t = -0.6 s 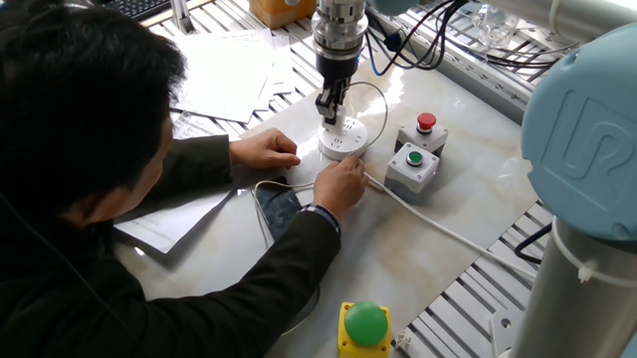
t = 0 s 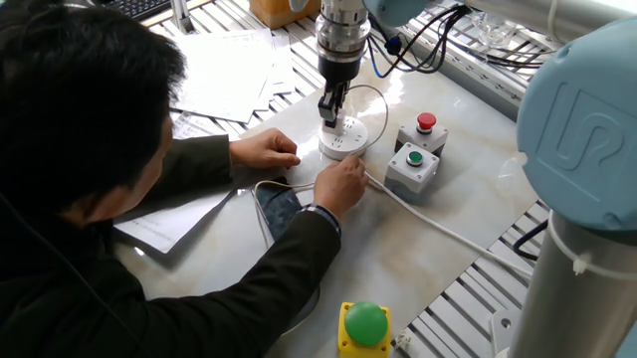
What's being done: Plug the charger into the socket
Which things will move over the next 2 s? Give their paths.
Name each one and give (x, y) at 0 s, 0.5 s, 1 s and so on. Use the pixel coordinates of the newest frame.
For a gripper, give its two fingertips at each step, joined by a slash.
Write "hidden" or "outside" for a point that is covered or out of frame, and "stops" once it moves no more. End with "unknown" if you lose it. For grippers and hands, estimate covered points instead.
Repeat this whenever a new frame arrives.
gripper: (332, 118)/(332, 117) (329, 119)/(337, 102) (314, 119)/(327, 91) (319, 98)/(320, 98) (315, 93)/(316, 93)

